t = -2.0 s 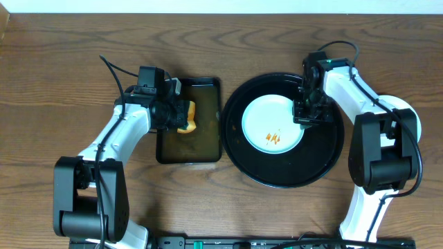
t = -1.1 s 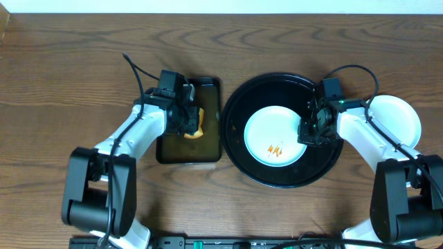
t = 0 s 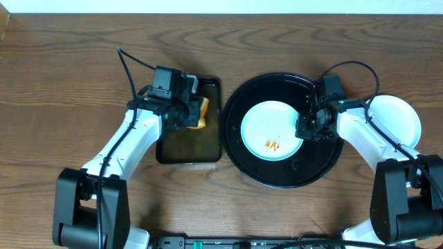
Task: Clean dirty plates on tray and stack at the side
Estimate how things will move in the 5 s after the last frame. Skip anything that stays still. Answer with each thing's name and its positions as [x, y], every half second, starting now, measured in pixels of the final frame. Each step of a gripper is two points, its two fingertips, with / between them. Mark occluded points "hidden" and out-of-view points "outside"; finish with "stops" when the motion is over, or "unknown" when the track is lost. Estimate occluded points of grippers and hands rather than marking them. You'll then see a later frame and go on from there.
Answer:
pale green plate: [272, 131] [266, 132] [263, 132] [262, 131] [258, 129] [257, 128] [256, 128] [259, 127] [266, 125] [280, 119] [286, 119]
green and yellow sponge: [199, 113] [231, 117] [262, 127] [274, 138] [266, 138] [264, 137] [250, 133] [235, 118] [208, 111] [195, 121] [196, 124]
robot's left gripper: [193, 114]/[194, 114] [216, 112]/[217, 112] [265, 130]/[266, 130] [275, 142]/[276, 142] [257, 138]/[258, 138] [257, 138]/[258, 138] [247, 136]/[248, 137] [232, 118]/[234, 118] [199, 108]/[202, 108] [188, 111]/[191, 110] [188, 117]/[192, 117]
robot's right gripper: [302, 133]/[302, 133] [298, 132]/[298, 132] [293, 133]/[293, 133] [293, 134]/[293, 134] [288, 133]/[294, 134] [285, 131]/[289, 131] [283, 133]/[283, 133] [284, 130]/[284, 130] [299, 119]/[299, 119] [308, 111]/[308, 111] [317, 109]/[317, 109]

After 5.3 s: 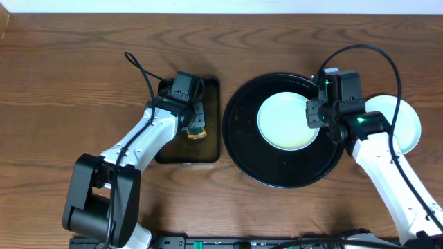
pale green plate: [289, 121] [289, 121] [289, 121] [291, 111] [293, 100] [278, 111] [278, 96] [289, 100] [313, 98] [377, 95] [388, 112]
robot's right gripper: [315, 104]/[321, 104] [319, 107]/[327, 107] [310, 113]/[319, 114] [309, 114]/[309, 114] [325, 93]/[325, 93] [305, 97]/[305, 97] [309, 90]/[309, 90] [319, 93]/[319, 93] [345, 97]/[345, 97] [412, 112]/[412, 112] [417, 130]/[418, 131]

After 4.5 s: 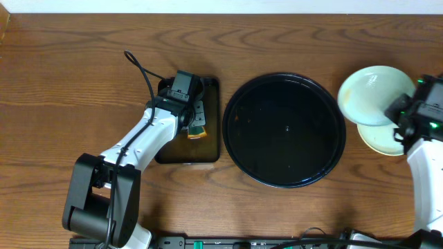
pale green plate: [377, 95] [388, 112] [389, 123] stops
robot's left gripper: [185, 117]/[197, 115] [184, 118]/[197, 117] [179, 115]/[197, 113] [151, 140]/[177, 134] [140, 145]/[169, 139] [131, 156]/[160, 151] stops
robot's right gripper: [412, 112]/[412, 112] [417, 130]/[418, 131] [386, 109]/[395, 118] [317, 124]/[349, 130] [313, 131]/[349, 131] [318, 139]/[356, 139] [319, 140]/[356, 140] [327, 135]/[367, 134] [323, 138]/[362, 135] [316, 144]/[355, 140] [316, 144]/[355, 140]

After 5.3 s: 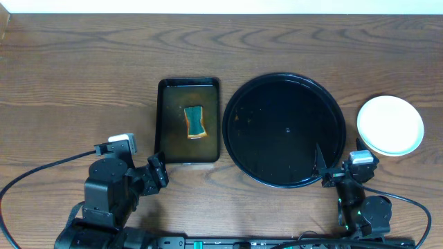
robot's left gripper: [131, 159]/[161, 154] [119, 159]/[148, 152] [117, 142]/[146, 137] [121, 144]/[150, 141] stops

